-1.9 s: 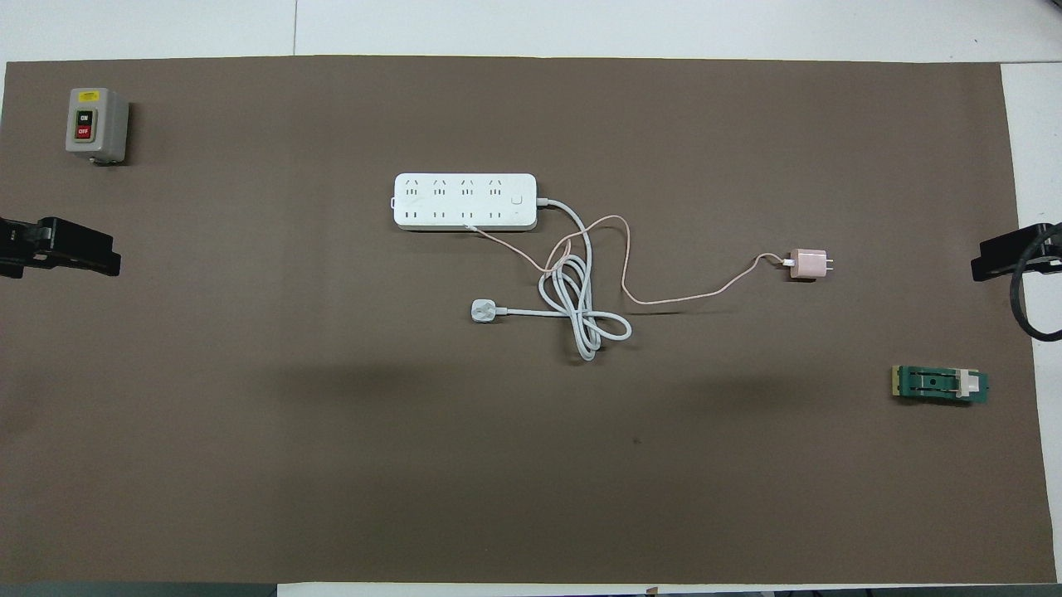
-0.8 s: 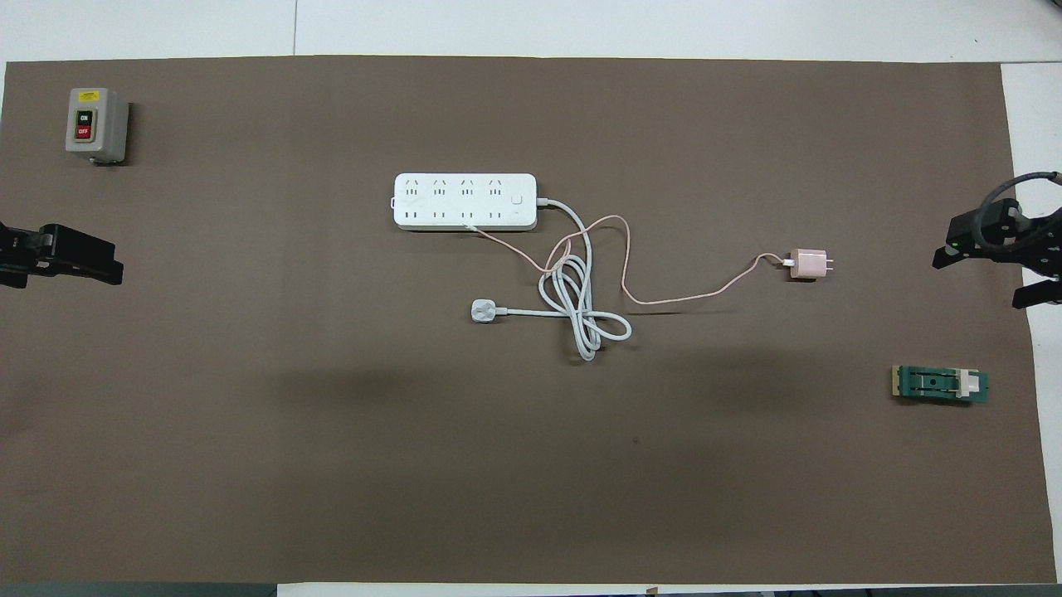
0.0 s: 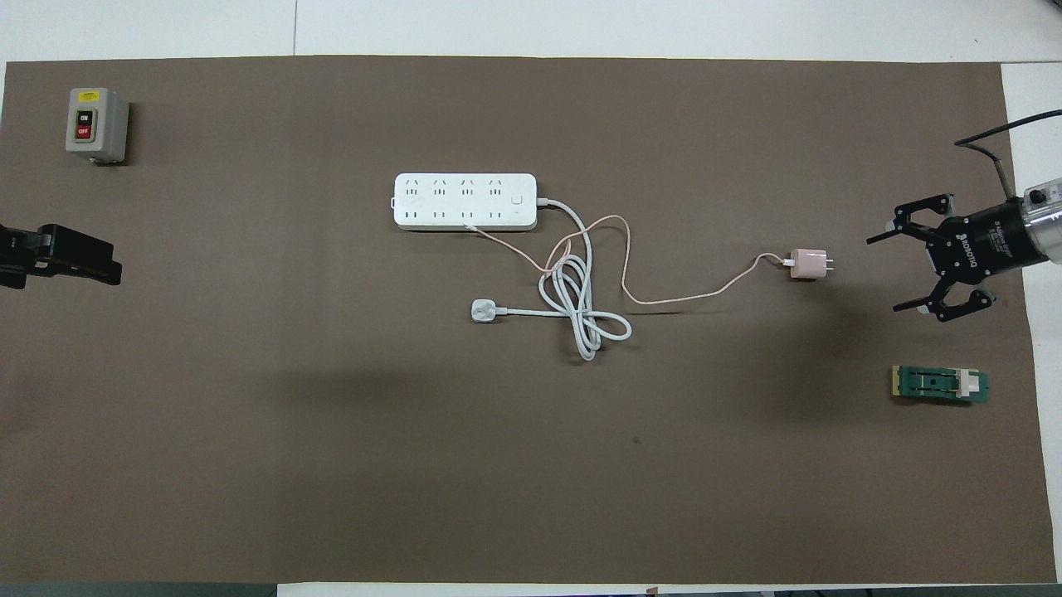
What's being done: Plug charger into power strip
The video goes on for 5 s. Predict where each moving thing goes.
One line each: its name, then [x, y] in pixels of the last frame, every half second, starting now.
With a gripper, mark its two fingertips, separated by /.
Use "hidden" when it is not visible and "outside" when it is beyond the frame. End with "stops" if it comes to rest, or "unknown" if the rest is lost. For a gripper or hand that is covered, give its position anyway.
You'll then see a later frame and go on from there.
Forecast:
pink charger: [808, 264] [808, 264] [808, 264] [808, 264] [808, 264] [808, 264] [801, 263] [751, 218] [645, 182] [548, 190] [500, 201]
robot's left gripper: [109, 274]/[19, 279] [109, 274]/[19, 279] [177, 276]/[109, 274] [276, 286]/[239, 290] [326, 295]/[306, 298] [368, 287]/[356, 293] [406, 293]/[394, 300] [418, 294]/[407, 301] [426, 258]/[427, 273] [460, 225]/[454, 248] [470, 215]/[466, 241]
robot's right gripper: [894, 303]/[869, 242] [858, 312]/[837, 256] [845, 300]/[829, 245] [834, 298]/[820, 243] [827, 293]/[815, 239] [818, 291]/[807, 240] [808, 278]/[802, 251] [768, 232]/[760, 202] [660, 203]/[655, 168] [534, 209]/[531, 171] [510, 220]/[508, 183]

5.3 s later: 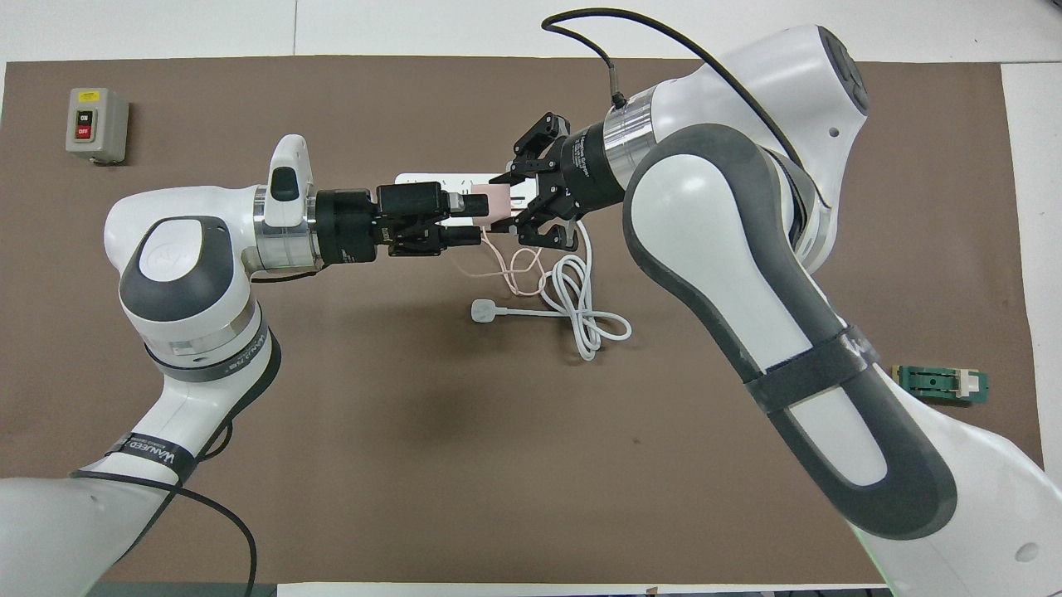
pink charger: [491, 202] [491, 204] [491, 204] [491, 204] [491, 203] [490, 202] [489, 201] [482, 201] [437, 211] [402, 240] [442, 249]
robot's left gripper: [484, 202]/[478, 231] [484, 185]/[478, 215] [487, 185]/[492, 221] [477, 180]/[484, 213] [484, 188]/[489, 211] [494, 196]/[498, 216] [499, 206]/[500, 208] [496, 209]/[496, 210] [443, 216]/[442, 216] [387, 249]/[387, 249] [443, 260]/[443, 260]
robot's right gripper: [500, 224]/[498, 186] [500, 223]/[498, 186] [500, 223]/[498, 186] [500, 223]/[498, 186] [500, 223]/[498, 186] [500, 223]/[498, 186] [499, 222]/[497, 184] [501, 230]/[499, 173] [583, 193]/[586, 118] [784, 208]/[759, 132] [915, 211]/[847, 174]

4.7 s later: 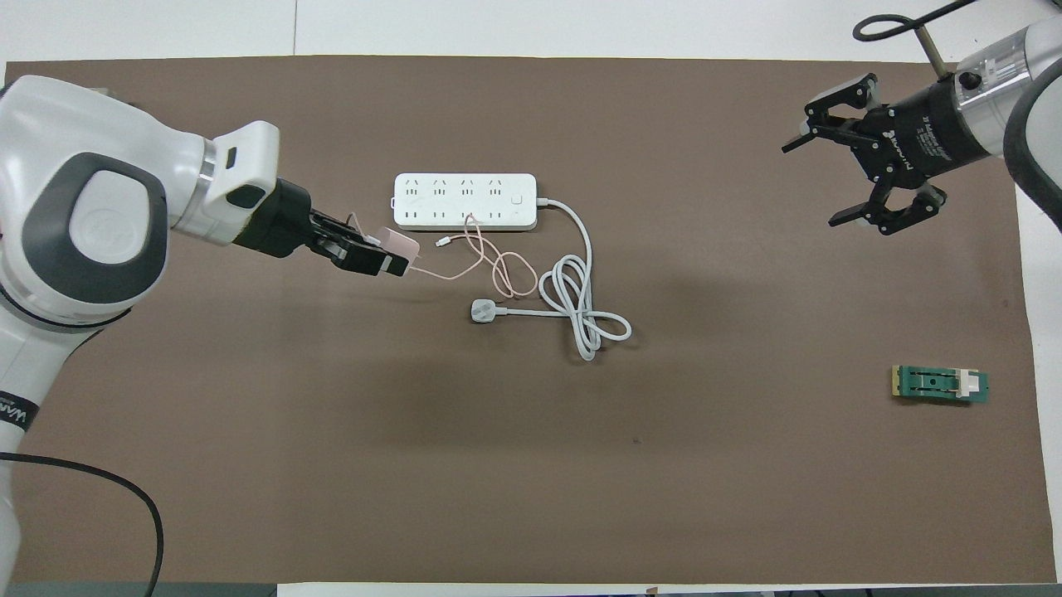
pink charger: [397, 250] [463, 249] hidden hidden hidden hidden hidden hidden hidden hidden hidden
robot's left gripper: [398, 262]/[397, 261] [459, 255]/[458, 254] [420, 227]/[420, 226] [414, 200]/[414, 199] [415, 202]/[416, 201] [405, 213]/[405, 211] [401, 214]/[401, 213] [401, 207]/[401, 206] stops
robot's right gripper: [835, 215]/[792, 150] [969, 203]/[892, 184] outside/[983, 257] outside/[997, 288] outside/[1011, 294] stops

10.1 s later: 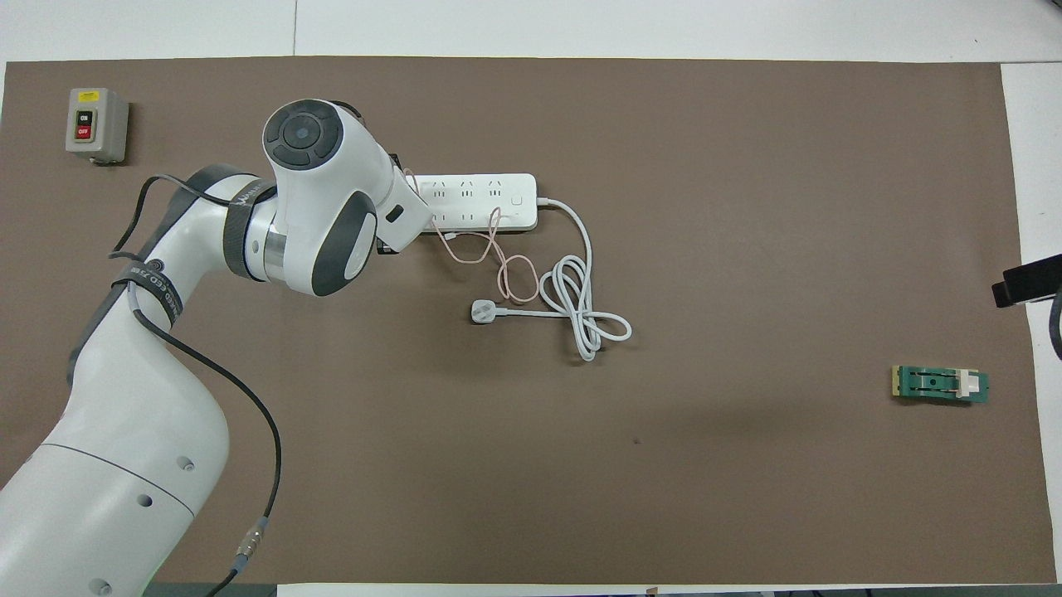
robot's left gripper: [405, 218]/[405, 217] [406, 218]/[406, 217] [409, 244]/[408, 214] [410, 266]/[408, 208] [373, 235]/[366, 169] [293, 298]/[268, 228] [189, 360]/[114, 326] [122, 333]/[35, 334] [89, 309]/outside [121, 297]/[33, 306] [117, 295]/[29, 304]

